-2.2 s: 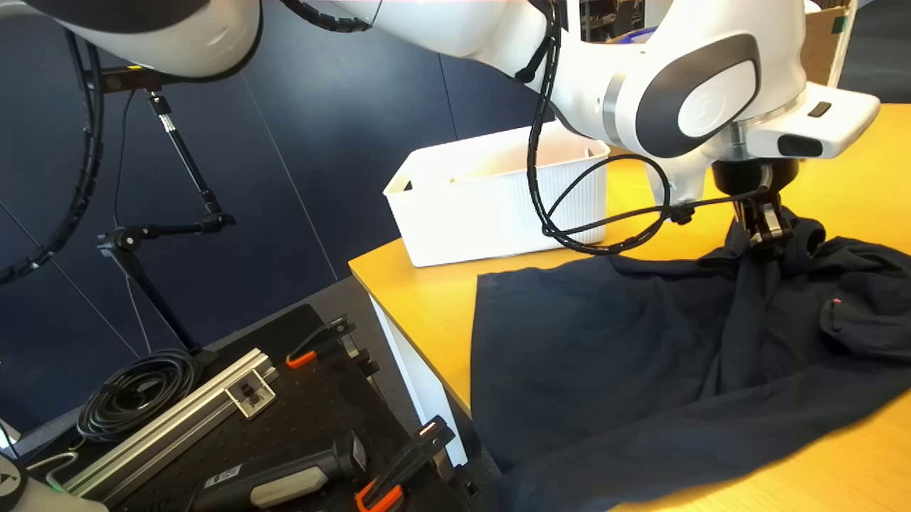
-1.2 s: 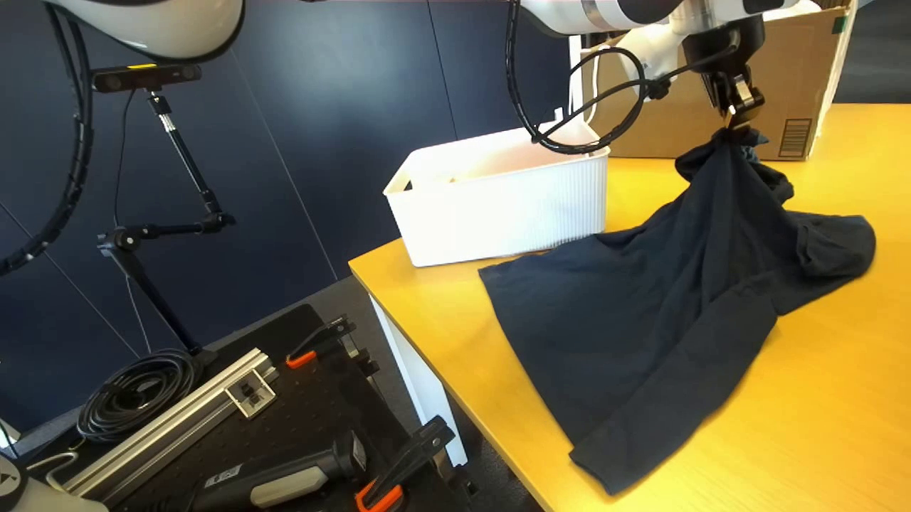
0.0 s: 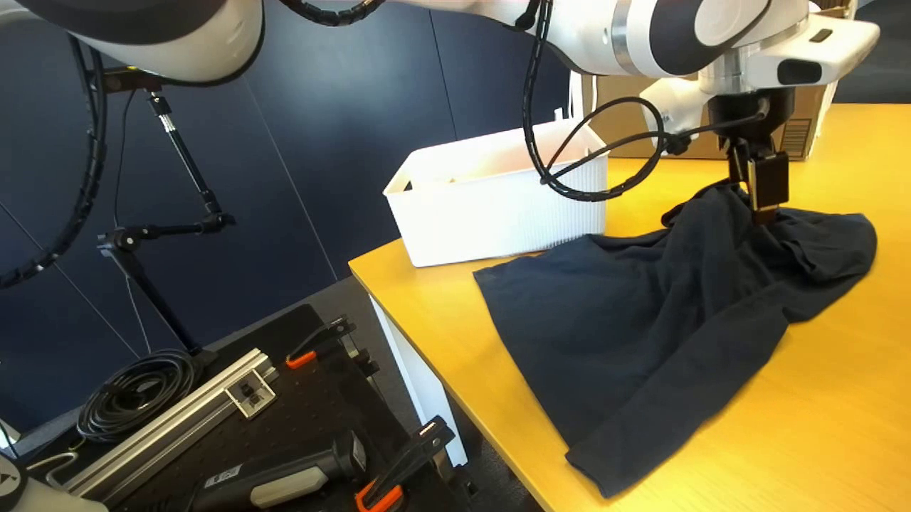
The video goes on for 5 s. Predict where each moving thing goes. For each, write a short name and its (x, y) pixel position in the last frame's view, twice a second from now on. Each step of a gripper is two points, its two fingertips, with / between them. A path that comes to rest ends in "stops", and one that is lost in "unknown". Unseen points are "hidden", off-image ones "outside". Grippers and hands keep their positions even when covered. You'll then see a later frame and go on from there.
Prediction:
gripper: (764, 219)/(741, 182) (754, 249)/(730, 211) (714, 281)/(691, 241) (678, 350)/(656, 303) (709, 398)/(675, 345) (742, 391)/(698, 338) (743, 375)/(698, 328) (747, 381)/(701, 334) (753, 377)/(706, 330) (749, 376)/(720, 346) (754, 352)/(751, 349)

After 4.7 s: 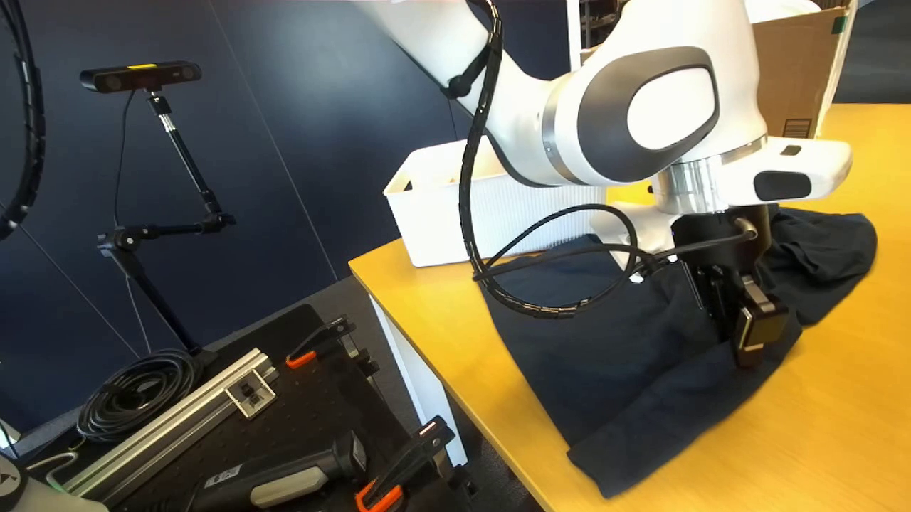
dark navy hoodie: (672, 320) (675, 331) (679, 341) (681, 347) (683, 350) stops
gripper: (749, 366)/(732, 349) (763, 354)/(761, 352) (787, 401)/(785, 399) (874, 459)/(838, 427) (908, 472)/(824, 401) (902, 511)/(815, 429) outside/(815, 473) outside/(830, 472) (832, 430)/(766, 371) (743, 437)/(701, 383) (704, 499)/(671, 433)

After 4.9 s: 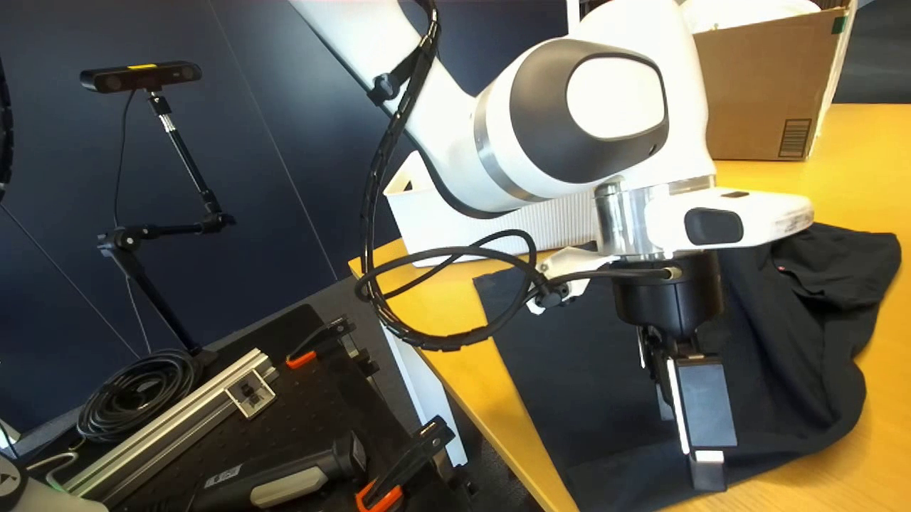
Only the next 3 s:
dark navy hoodie: (685, 354) (685, 354) (683, 360) (682, 365) (679, 372) stops
gripper: (710, 485)/(676, 422) outside/(666, 453) outside/(668, 490) outside outside outside outside/(783, 417)

